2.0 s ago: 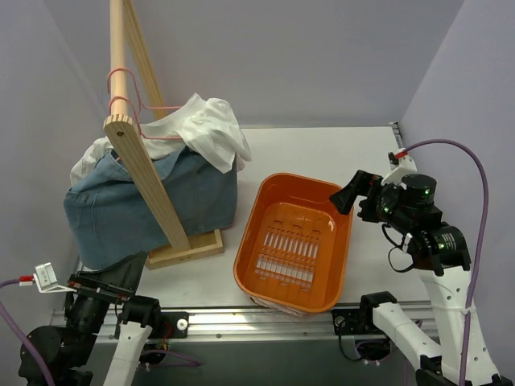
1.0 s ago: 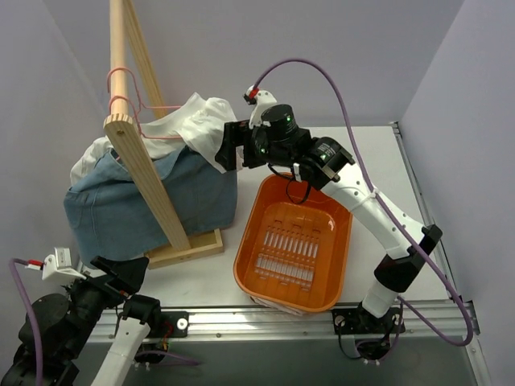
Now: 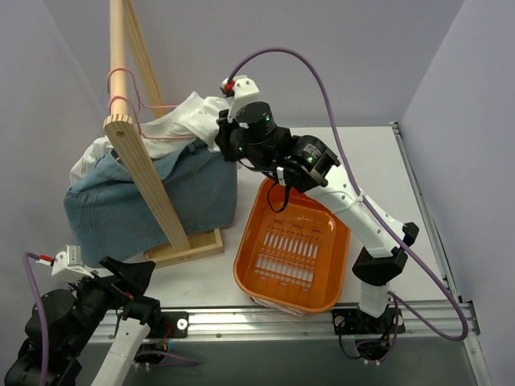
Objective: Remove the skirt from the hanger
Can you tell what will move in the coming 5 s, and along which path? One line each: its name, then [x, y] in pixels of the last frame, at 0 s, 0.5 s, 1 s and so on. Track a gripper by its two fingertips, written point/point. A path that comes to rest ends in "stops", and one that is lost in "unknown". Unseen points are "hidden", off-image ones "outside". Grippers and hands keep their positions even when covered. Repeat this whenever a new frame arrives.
blue denim skirt: [150, 201] [153, 197] [153, 195] [151, 195] [153, 195] [153, 195] [153, 195] [162, 188] [180, 170] [174, 172] [164, 173]
white ruffled skirt: [165, 143] [170, 140] [150, 149] [144, 154] [146, 154] [146, 154] [146, 154] [148, 153] [150, 152] [144, 158] [137, 159]
pink wire hanger: [145, 153] [147, 152] [147, 154] [146, 154] [147, 154] [147, 153] [148, 152] [152, 147] [160, 136] [155, 134] [148, 126]
robot's left gripper: [130, 272]/[153, 262] [139, 274]/[160, 265] [143, 275]/[163, 267] [145, 274]/[165, 266] [146, 271]/[166, 262] [143, 271]/[164, 262] [141, 272]/[162, 264] [140, 272]/[161, 264] [139, 272]/[160, 265] [143, 272]/[163, 267] [151, 266]/[172, 262]
robot's right gripper: [218, 140]/[221, 139] [244, 108]/[247, 107] [221, 117]/[256, 109] [216, 90]/[247, 94] [170, 129]/[186, 141] [167, 123]/[173, 144] [157, 134]/[161, 154] [160, 124]/[162, 139] [156, 119]/[156, 121] [149, 113]/[149, 116] [143, 101]/[143, 104]

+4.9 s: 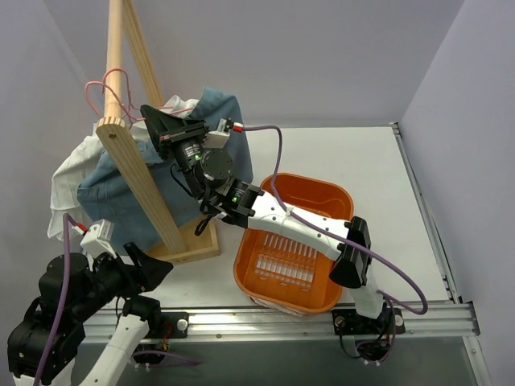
blue denim skirt: [164, 175] [178, 161] [249, 144] [312, 146] [343, 163] [345, 175] [350, 178] [347, 183] [340, 184] [321, 183] [293, 189]
white ruffled skirt: [137, 159] [137, 159] [144, 158] [143, 162] [147, 167] [154, 165] [146, 165] [138, 167] [142, 167] [142, 162] [141, 160]
pink wire hanger: [147, 129] [164, 111] [242, 104] [303, 114] [327, 135] [328, 142] [330, 154] [328, 168] [318, 174] [304, 171] [283, 169]
robot's left gripper: [151, 268]/[172, 264] [153, 258]/[173, 254] [169, 242]/[181, 243] [161, 193]/[169, 200] [153, 118]/[157, 121] [173, 60]/[172, 60] [255, 121]/[270, 130] [252, 157]/[276, 174] [241, 162]/[265, 183] [250, 177]/[272, 201] [253, 191]/[253, 191]
robot's right gripper: [144, 106]/[144, 108] [154, 88]/[153, 90] [235, 84]/[235, 87] [303, 90]/[302, 93] [321, 115]/[321, 117] [318, 124]/[319, 127] [320, 138]/[321, 141] [312, 154]/[313, 156] [303, 164]/[304, 166] [292, 163]/[293, 164] [279, 162]/[294, 172]

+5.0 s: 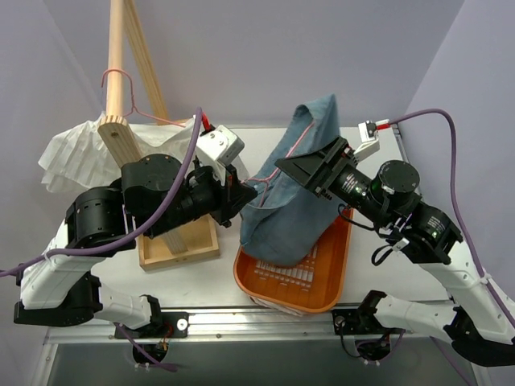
blue denim skirt: [294, 189] [285, 194] [282, 200] [283, 204] [285, 206] [289, 205] [282, 216] [282, 225] [282, 236] [286, 243] [288, 244]
pink wire hanger: [283, 169] [275, 173] [272, 179] [273, 183] [275, 187] [279, 192] [264, 178] [269, 140] [257, 128] [264, 138] [275, 177]
robot's left gripper: [255, 191]/[255, 191] [243, 191]/[243, 191] [250, 197]/[250, 197] [251, 203]/[251, 203] [247, 210]/[247, 210] [241, 229]/[241, 229] [221, 211]/[221, 211] [232, 179]/[232, 179] [218, 171]/[218, 171] [226, 179]/[226, 179] [236, 206]/[236, 206]
robot's right gripper: [279, 161]/[291, 170] [324, 174]/[340, 180] [291, 145]/[313, 147] [299, 143]/[318, 145] [311, 141]/[315, 142] [332, 127]/[336, 128] [325, 147]/[328, 147] [303, 179]/[306, 179] [308, 184]/[310, 183] [309, 214]/[312, 215] [308, 214]/[342, 220]

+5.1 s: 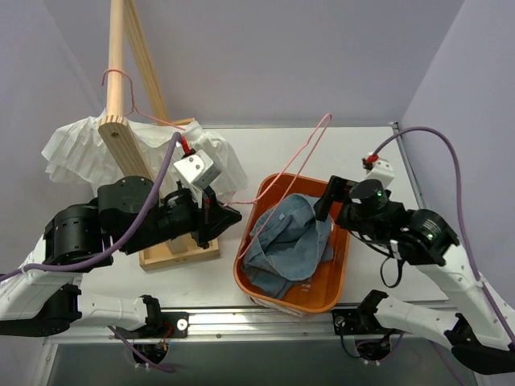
pink wire hanger: [278, 188] [280, 219] [286, 227] [286, 227] [285, 228] [280, 228] [269, 205] [238, 161] [207, 133] [169, 124] [150, 123]
robot's left gripper: [239, 215]/[239, 215] [241, 235]/[241, 235] [249, 239]/[249, 239] [251, 239]/[251, 239] [250, 240]/[250, 240] [216, 221]/[234, 247] [158, 211]/[156, 244] [183, 241]/[195, 264] [190, 251]/[208, 269] [199, 265]/[218, 281] [206, 268]/[222, 285]
robot's right gripper: [317, 206]/[352, 214] [346, 192]/[375, 201] [315, 172]/[334, 184] [312, 171]/[325, 182] [314, 173]/[317, 175] [315, 174]/[317, 176] [316, 154]/[318, 157] [288, 114]/[290, 117] [264, 79]/[266, 83] [221, 83]/[223, 87] [208, 74]/[209, 77]

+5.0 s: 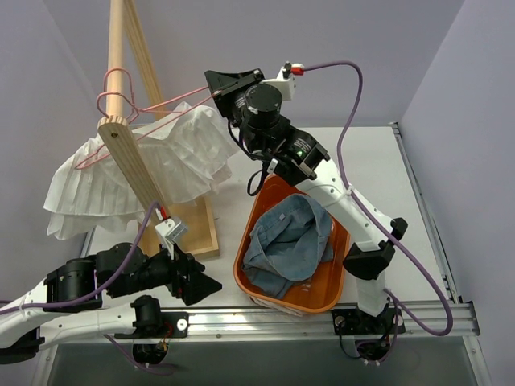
pink wire hanger: [150, 123] [141, 135] [141, 145] [149, 158] [148, 167] [137, 170] [128, 169] [140, 169] [135, 170] stops
pink wire hanger: [139, 121] [137, 121] [134, 125] [132, 125] [132, 125] [131, 126] [130, 126] [131, 127] [130, 126] [130, 126] [124, 127]
robot's left gripper: [206, 268]/[222, 285] [208, 268]/[224, 285] [209, 268]/[225, 285] [212, 268]/[230, 285] [219, 268]/[238, 284] [222, 268]/[242, 284] [224, 267]/[244, 283] [220, 269]/[239, 285] [222, 271]/[241, 287] [222, 273]/[241, 289] [220, 273]/[238, 290]
robot's right gripper: [208, 73]/[210, 77] [196, 86]/[198, 89] [198, 102]/[200, 105] [203, 114]/[214, 127] [219, 120]/[235, 138] [207, 159]/[226, 174] [213, 165]/[234, 174] [236, 113]/[266, 114] [213, 147]/[234, 133] [198, 158]/[213, 143] [183, 160]/[189, 151]

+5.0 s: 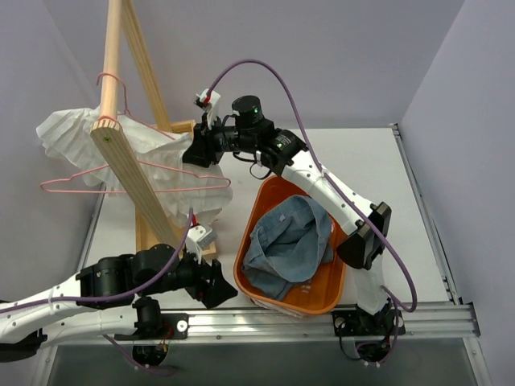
white ruffled skirt: [138, 163] [136, 159] [140, 156] [146, 135] [177, 135] [240, 144] [277, 184] [301, 229] [303, 237] [301, 241] [299, 243]
pink wire hanger: [124, 127] [124, 123] [126, 117] [139, 87] [176, 85] [239, 93] [285, 136] [313, 178] [304, 190] [300, 194] [298, 197]
robot's left gripper: [219, 273]/[237, 290] [218, 274]/[236, 290] [219, 274]/[237, 291] [218, 274]/[236, 291] [223, 274]/[241, 291] [249, 271]/[266, 292] [284, 243]/[299, 270] [310, 187]/[334, 217] [300, 166]/[328, 197] [304, 166]/[330, 194] [316, 176]/[316, 176]
robot's right gripper: [182, 158]/[186, 152] [181, 158]/[183, 155] [180, 150]/[182, 147] [190, 126]/[192, 123] [224, 126]/[226, 125] [276, 135]/[279, 134] [317, 193]/[320, 191] [338, 232]/[341, 230] [334, 245]/[336, 243] [332, 248]/[334, 246] [335, 251]/[337, 248]

